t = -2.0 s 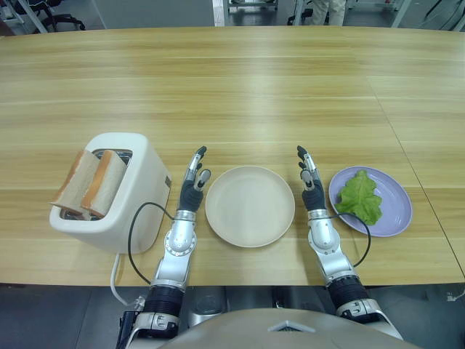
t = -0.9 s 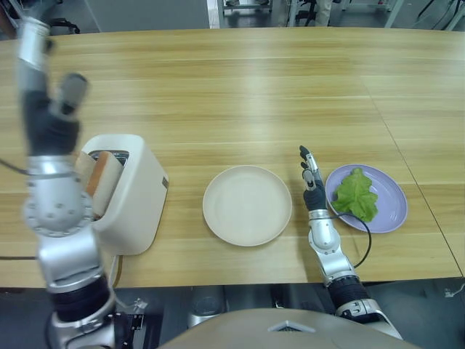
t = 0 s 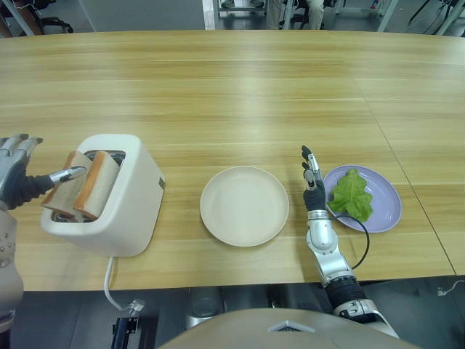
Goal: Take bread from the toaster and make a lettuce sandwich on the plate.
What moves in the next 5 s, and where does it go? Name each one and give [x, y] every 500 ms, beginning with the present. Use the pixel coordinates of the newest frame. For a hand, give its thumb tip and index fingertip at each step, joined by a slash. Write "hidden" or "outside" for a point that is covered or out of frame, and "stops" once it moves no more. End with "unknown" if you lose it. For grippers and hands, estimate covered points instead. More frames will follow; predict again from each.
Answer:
white bread slice: [70, 185] [70, 185] [70, 185] [68, 185] [66, 184] [63, 183] [62, 171] [60, 160] [64, 116] [152, 112] [235, 180]
white bread slice: [100, 184] [100, 184] [100, 184] [96, 184] [90, 184] [85, 185] [91, 184] [97, 183] [100, 183] stops
left robot hand: [86, 170]/[41, 140] [88, 172]/[44, 143] [80, 168]/[35, 140] [77, 172]/[41, 145] [76, 177]/[50, 151] [75, 182]/[60, 158] [69, 163]/[52, 140] [63, 144]/[43, 122] [63, 104]/[41, 77] [152, 100]/[141, 74] [240, 165]/[238, 151]
right robot hand: [307, 173]/[303, 147] [307, 173]/[302, 147] [307, 173]/[302, 147] [306, 173]/[302, 147] [306, 174]/[302, 148] [305, 174]/[302, 149] [304, 174]/[301, 149] [303, 174]/[300, 149] [303, 173]/[299, 148] [329, 159]/[324, 124] [389, 131]/[387, 76]

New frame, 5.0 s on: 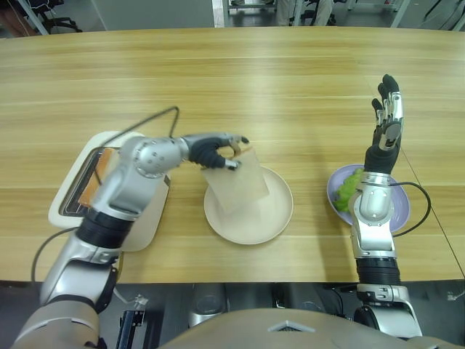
white bread slice: [235, 180] [251, 204] stops
green lettuce leaf: [358, 196] [358, 196] [358, 196] [358, 196] [357, 195] [358, 192] [363, 184] [353, 173] [324, 166] [278, 181] [249, 192]
purple plate: [369, 199] [369, 199] [369, 199] [369, 199] [368, 198] [370, 194] [374, 183] stops
left robot hand: [240, 165]/[238, 151] [257, 190]/[256, 177] [272, 189]/[275, 163] [251, 166]/[247, 129] [229, 154]/[224, 115] [211, 147]/[205, 106] [191, 138]/[182, 89] [143, 121]/[126, 61] [108, 117]/[85, 56] [102, 120]/[77, 64] [102, 127]/[79, 77]
right robot hand: [389, 131]/[387, 76] [380, 132]/[374, 76] [376, 129]/[376, 84] [366, 195]/[367, 151] [359, 215]/[357, 173] [356, 213]/[349, 179] [360, 186]/[349, 166] [355, 171]/[344, 149] [328, 161]/[316, 138] [281, 176]/[267, 156] [253, 195]/[238, 173]

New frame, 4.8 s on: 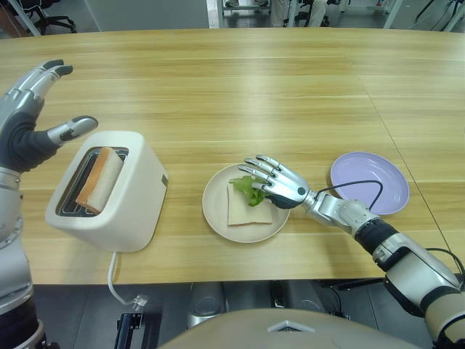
white bread slice: [102, 181] [102, 181] [100, 181] [98, 181] [96, 181] [96, 176] [93, 154] [118, 113] [191, 153] [247, 193] [252, 194]
left robot hand: [97, 122]/[73, 69] [109, 135]/[88, 89] [112, 148]/[94, 110] [109, 162]/[94, 132] [106, 175]/[93, 153] [108, 169]/[95, 149] [98, 140]/[84, 119] [114, 100]/[100, 74] [192, 138]/[185, 118] [253, 175]/[252, 161] [258, 176]/[258, 163]
right robot hand: [253, 185]/[238, 167] [254, 210]/[238, 181] [258, 221]/[242, 183] [265, 224]/[250, 178] [272, 227]/[257, 173] [271, 225]/[257, 171] [269, 224]/[255, 170] [272, 218]/[261, 164] [305, 181]/[312, 120] [325, 157]/[345, 91] [319, 161]/[338, 96]

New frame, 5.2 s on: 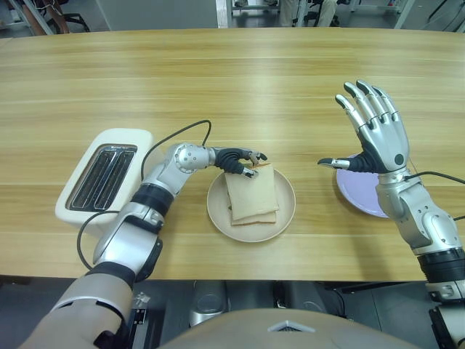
white bread slice: [254, 205] [254, 205] [254, 205] [254, 205] [254, 205] [254, 205] [255, 197] [252, 168] [255, 147] [256, 139] [254, 139]
white bread slice: [251, 192] [253, 195] [253, 195] [253, 195] [252, 197] [253, 198] [253, 188] [250, 158] [253, 135] [254, 127] [253, 127]
green lettuce leaf: [248, 188] [248, 188] [248, 188] [248, 188] [247, 189] [247, 191] [248, 182] [246, 154] [248, 133] [248, 124] [247, 124]
beige plate: [251, 204] [251, 204] [251, 204] [251, 204] [251, 204] [251, 203] [253, 194] [250, 164] [252, 141] [253, 132] [251, 132]
purple plate: [376, 185] [376, 185] [376, 185] [376, 185] [376, 185] [375, 186] [370, 187] [365, 182] [375, 184] stops
left robot hand: [257, 174]/[256, 161] [264, 178]/[266, 164] [267, 147]/[269, 115] [210, 213]/[212, 189] [204, 255]/[207, 241] [215, 273]/[220, 268] [229, 245]/[232, 239] [232, 205]/[233, 197] [234, 166]/[235, 159] [213, 152]/[209, 111] [173, 168]/[172, 87]
right robot hand: [318, 162]/[336, 97] [315, 165]/[333, 100] [313, 167]/[329, 103] [305, 198]/[309, 165] [301, 240]/[296, 224] [296, 270]/[287, 262] [282, 244]/[276, 236] [275, 202]/[271, 194] [275, 168]/[274, 160] [287, 148]/[297, 124] [316, 154]/[329, 105]

